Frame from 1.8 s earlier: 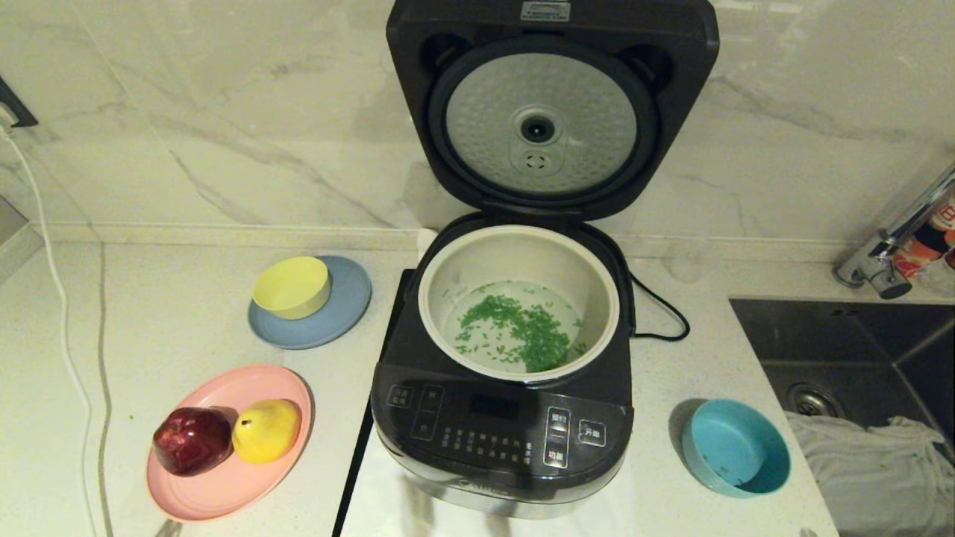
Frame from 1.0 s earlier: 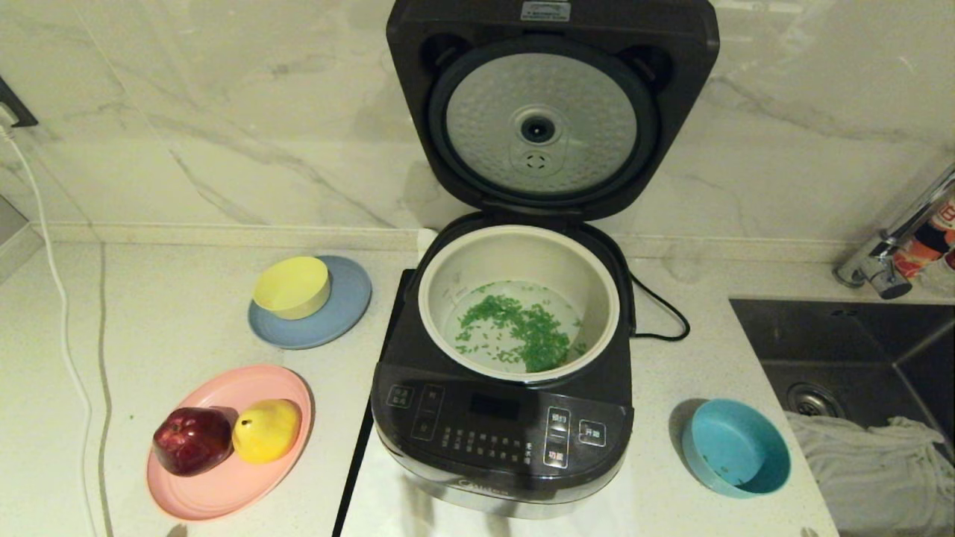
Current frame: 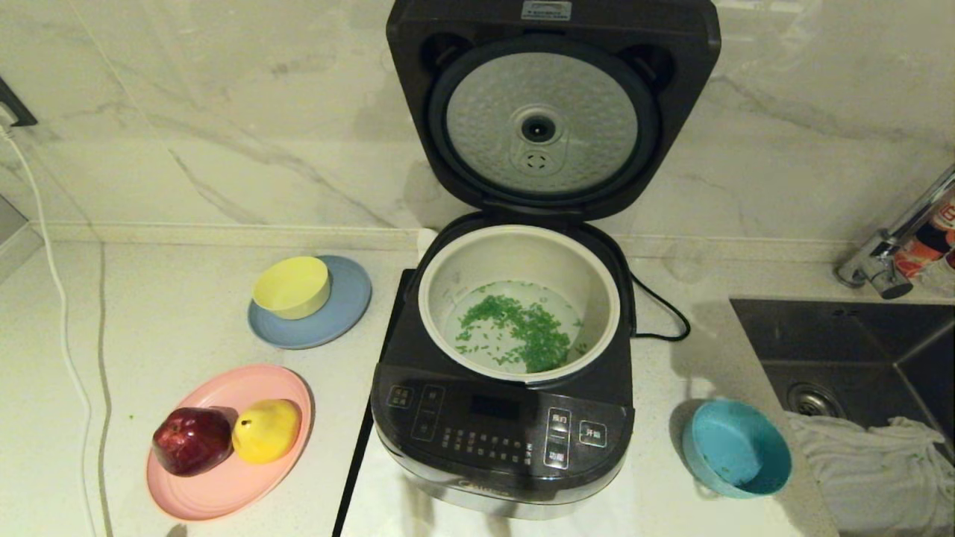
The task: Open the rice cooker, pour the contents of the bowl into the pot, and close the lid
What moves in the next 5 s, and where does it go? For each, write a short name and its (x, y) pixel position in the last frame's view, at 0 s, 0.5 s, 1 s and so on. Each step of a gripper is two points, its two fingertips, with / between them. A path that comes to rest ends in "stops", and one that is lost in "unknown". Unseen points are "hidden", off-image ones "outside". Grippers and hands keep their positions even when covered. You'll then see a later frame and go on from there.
black rice cooker lid: (548, 101) (548, 101) (549, 100) (549, 100) (549, 100) (549, 100) (549, 100) (542, 104) (525, 142) (524, 183) (520, 236)
black robot gripper: outside outside (716, 84)/(716, 91) (686, 86)/(686, 93) (656, 88)/(656, 95) (631, 92)/(631, 99) (622, 98)/(622, 105) (618, 108)/(618, 116) (612, 133)/(612, 140) (622, 158)/(622, 165) (640, 212)/(640, 219)

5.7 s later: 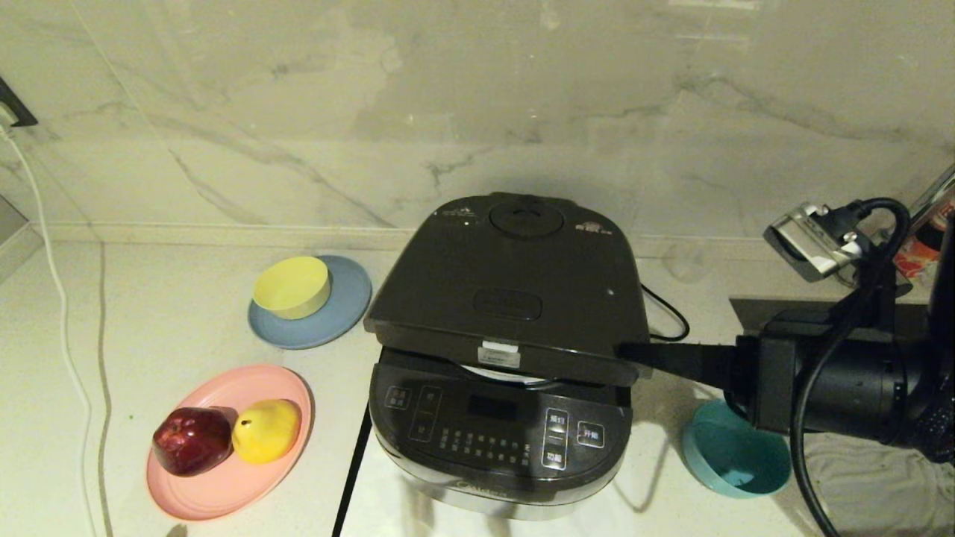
black rice cooker lid: (512, 289) (535, 163) (545, 107) (545, 107) (545, 107) (545, 107) (545, 107) (545, 107) (543, 114) (538, 138) (530, 176)
black robot gripper: (616, 348)/(616, 355) (570, 389)/(570, 396) (594, 350)/(594, 358) (644, 278)/(644, 285) (676, 198)/(676, 205) (643, 139)/(643, 147) (617, 126)/(617, 133) (612, 120)/(612, 127) (609, 119)/(609, 126) (613, 134)/(613, 142) (609, 165)/(609, 173)

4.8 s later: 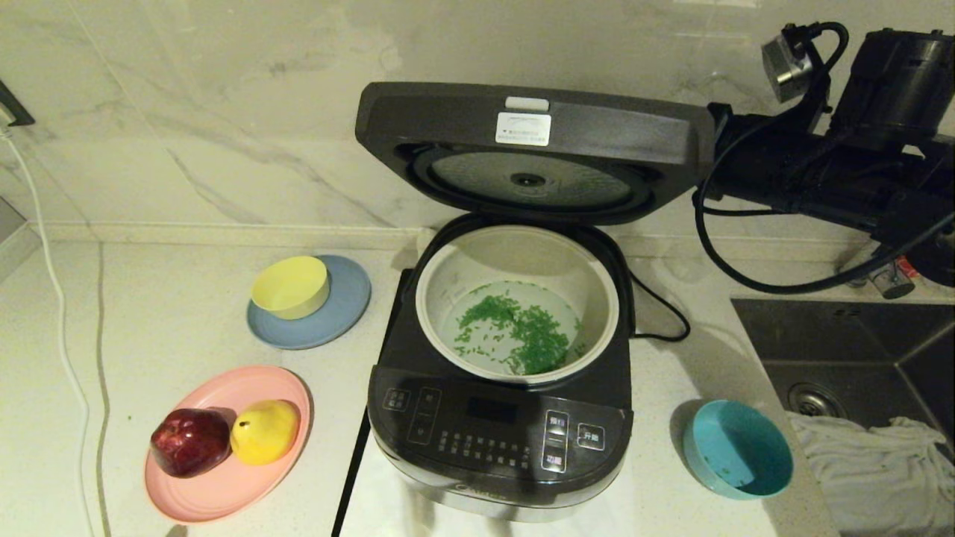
black rice cooker lid: (534, 152) (524, 212) (515, 271) (512, 293) (512, 301) stops
black robot gripper: (616, 143)/(616, 151) (598, 198)/(598, 206) (580, 254)/(580, 261) (551, 319)/(551, 327) (545, 346)/(545, 354) (559, 338)/(559, 345) (607, 389)/(607, 397) (657, 445)/(657, 454) (631, 454)/(631, 463) (607, 446)/(607, 455) (596, 434)/(596, 442)

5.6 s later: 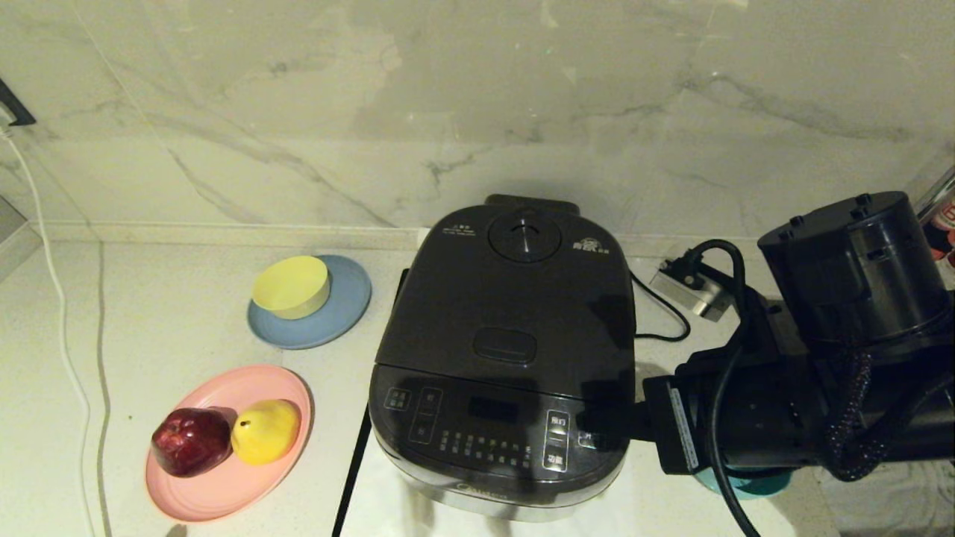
black robot gripper: (583, 419)/(583, 427) (576, 411)/(576, 418) (568, 401)/(568, 408) (565, 400)/(565, 408) (564, 402)/(564, 410) (572, 409)/(572, 416) (583, 417)/(583, 424) (595, 425)/(595, 432) (593, 425)/(593, 432) stops

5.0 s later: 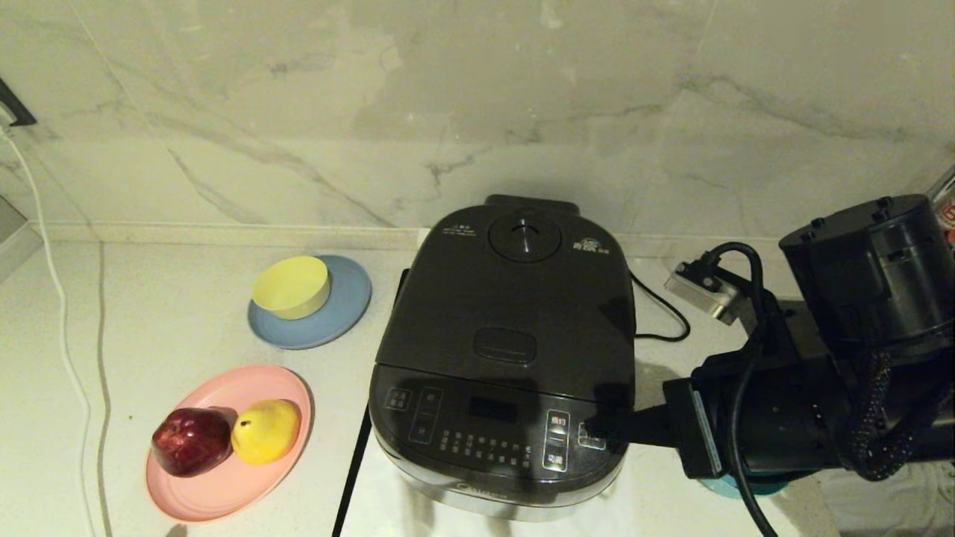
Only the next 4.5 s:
black robot gripper: (586, 424)/(586, 431) (582, 424)/(582, 432) (578, 425)/(578, 432) (576, 425)/(576, 433) (576, 425)/(576, 433) (608, 405)/(608, 412) (734, 335)/(734, 343) outside outside outside

